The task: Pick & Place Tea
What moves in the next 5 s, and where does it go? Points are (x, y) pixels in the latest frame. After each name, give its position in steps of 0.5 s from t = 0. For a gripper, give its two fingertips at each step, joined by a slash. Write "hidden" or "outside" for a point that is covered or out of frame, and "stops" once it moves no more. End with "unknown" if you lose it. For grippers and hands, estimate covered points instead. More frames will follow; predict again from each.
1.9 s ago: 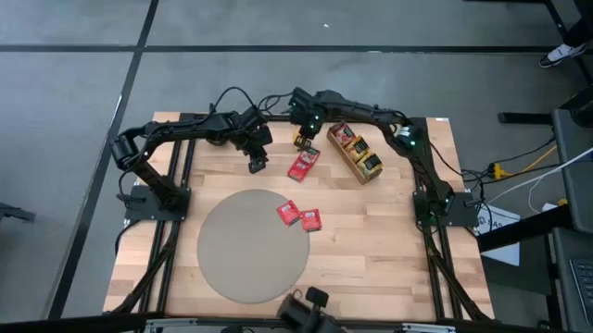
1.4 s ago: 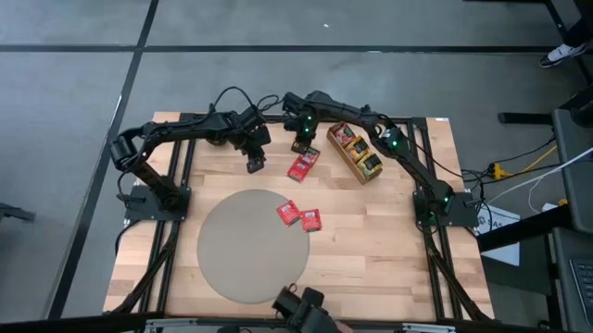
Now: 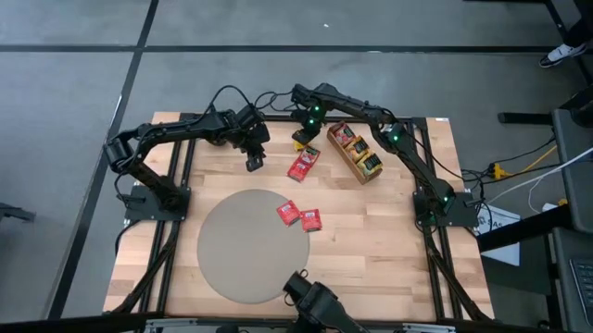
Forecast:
yellow tea packet: (301, 141) (301, 141) (301, 141) (301, 141) (301, 141) (302, 140) (303, 140) (304, 142) (302, 150) (296, 167) (290, 178)
red tea packet: (309, 157) (309, 157) (309, 157) (309, 157) (309, 157) (311, 159) (312, 161) (312, 161) (313, 161) (312, 171) (309, 179)
red tea packet: (298, 170) (298, 170) (298, 170) (298, 170) (298, 170) (298, 173) (298, 176) (298, 176) (298, 176) (296, 184) (295, 191)
robot's left gripper: (264, 152)/(265, 157) (273, 143)/(273, 146) (292, 144)/(292, 144) (301, 139)/(301, 139) (301, 149)/(301, 149) (301, 161)/(301, 161) (303, 137)/(303, 137) (303, 139)/(303, 139) (297, 152)/(297, 152) (293, 173)/(293, 173) (284, 182)/(284, 182)
robot's right gripper: (305, 145)/(305, 145) (300, 129)/(300, 129) (301, 122)/(301, 122) (322, 136)/(322, 135) (333, 158)/(333, 158) (335, 166)/(336, 166) (336, 163)/(336, 163) (334, 159)/(335, 159) (334, 159)/(334, 159) (341, 168)/(341, 168) (333, 189)/(334, 189)

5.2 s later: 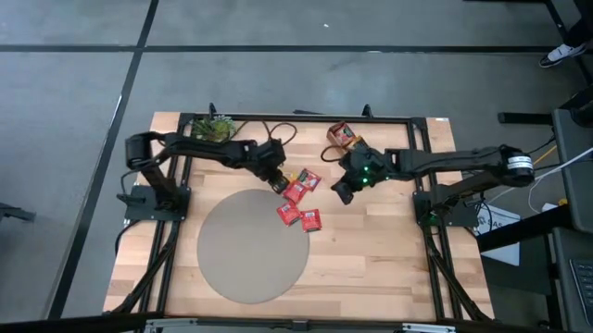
round grey mat: (253, 246) (253, 246) (253, 246) (253, 246) (254, 246) (255, 247) (255, 245) (255, 244) (257, 243) (250, 234) (246, 237)
robot's left gripper: (283, 181)/(283, 181) (284, 199)/(284, 199) (279, 206)/(279, 207) (282, 205)/(282, 206) (282, 213)/(282, 213) (284, 209)/(284, 209) (283, 211)/(283, 211) (283, 205)/(283, 205) stops
robot's right gripper: (332, 189)/(332, 189) (313, 207)/(313, 206) (307, 220)/(307, 220) (307, 220)/(307, 220) (310, 220)/(311, 219) (301, 230)/(306, 228) (301, 228)/(306, 225) (300, 215)/(306, 214) (303, 216)/(309, 215) (298, 218)/(303, 217) (301, 216)/(301, 216)

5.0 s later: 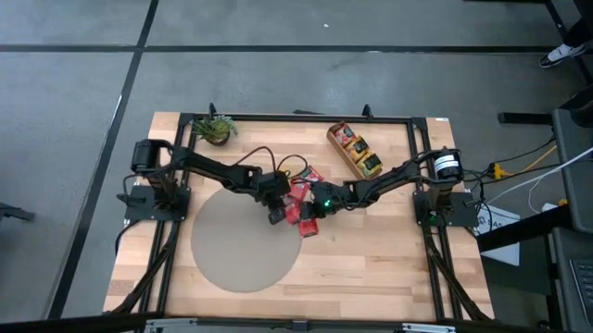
red tea packet: (294, 212) (289, 201) (282, 177) (276, 158) (270, 154) hidden (271, 194) (270, 202) (276, 207) (285, 211) (293, 215)
robot's left gripper: (285, 205)/(285, 205) (282, 188)/(282, 191) (274, 174)/(276, 186) (270, 159)/(273, 172) (267, 152)/(268, 159) (265, 170)/(265, 170) (268, 197)/(268, 197) (269, 203)/(269, 203) stops
robot's right gripper: (301, 216)/(301, 216) (292, 207)/(292, 207) (286, 183)/(286, 183) (276, 161)/(276, 161) (271, 159)/(271, 160) (272, 172)/(273, 172) (276, 196)/(276, 194) (280, 209)/(280, 206) (273, 205)/(273, 202) (273, 204)/(273, 203) (285, 212)/(285, 212)

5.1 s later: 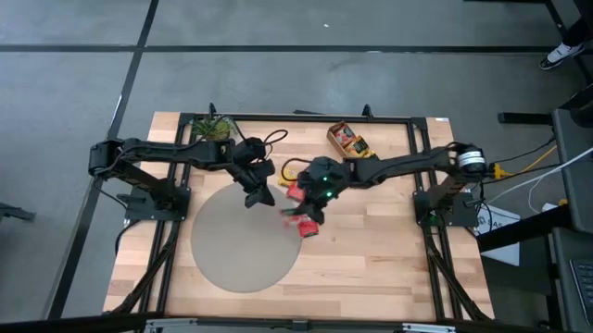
red tea packet: (295, 216) (323, 178) (341, 139) (344, 130) stops
robot's left gripper: (273, 202)/(274, 205) (275, 200)/(275, 205) (278, 181)/(279, 187) (277, 173)/(278, 179) (276, 166)/(277, 171) (276, 165)/(277, 171) (276, 164)/(278, 169) (279, 166)/(280, 172) (294, 191)/(295, 197) (299, 211)/(299, 212) (299, 220)/(299, 220)
robot's right gripper: (294, 211)/(294, 211) (325, 180)/(325, 180) (345, 137)/(346, 137) (347, 130)/(347, 130) (347, 127)/(347, 127) (346, 128)/(349, 128) (337, 137)/(341, 136) (316, 178)/(317, 177) (324, 218)/(325, 217) (325, 224)/(326, 223) (324, 227)/(326, 225)

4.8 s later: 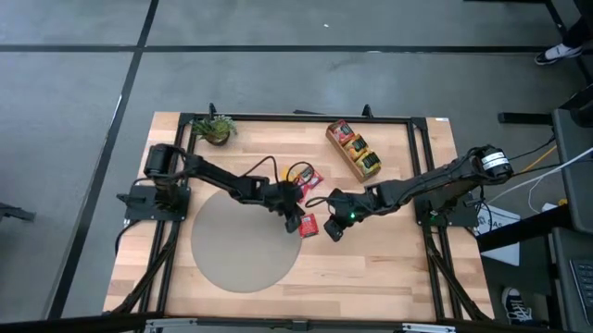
red tea packet: (308, 225) (307, 225) (305, 225) (305, 226) (305, 227) (305, 228) (303, 227) (293, 218) (281, 194) (278, 185) (277, 176)
robot's left gripper: (305, 213)/(305, 214) (295, 220)/(295, 220) (298, 217)/(298, 217) (298, 221)/(298, 221) (296, 223)/(296, 223) (296, 223)/(296, 223) (295, 223)/(296, 224) (290, 205)/(290, 205) (268, 188)/(268, 190) (268, 179)/(266, 189) (275, 174)/(272, 185)
robot's right gripper: (325, 227)/(326, 225) (324, 223)/(326, 223) (316, 235)/(323, 233) (314, 235)/(321, 233) (317, 234)/(324, 233) (309, 237)/(315, 236) (311, 233)/(311, 233) (299, 228)/(299, 228) (284, 204)/(284, 204) (281, 189)/(281, 190) (280, 182)/(280, 182)

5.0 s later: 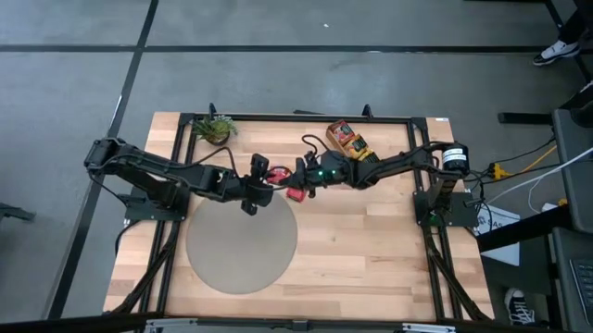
red tea packet: (277, 176) (277, 175) (279, 179) (274, 192) (270, 202) (270, 205) (275, 203) (279, 200) (303, 185) (328, 138) (340, 132)
robot's left gripper: (275, 175)/(273, 185) (274, 178)/(274, 179) (274, 182)/(274, 182) (266, 205)/(266, 205) (265, 197)/(265, 197) (265, 200)/(265, 200) (272, 195)/(272, 195) (273, 194)/(273, 194) (268, 195)/(267, 198) (268, 181)/(267, 186) (269, 173)/(269, 178)
robot's right gripper: (280, 182)/(280, 182) (279, 183)/(279, 183) (279, 186)/(280, 187) (280, 193)/(282, 193) (279, 193)/(279, 191) (279, 190)/(278, 189) (279, 190)/(278, 189) (279, 190)/(279, 190) (298, 184)/(298, 184) (332, 133)/(332, 133) (348, 125)/(348, 125)

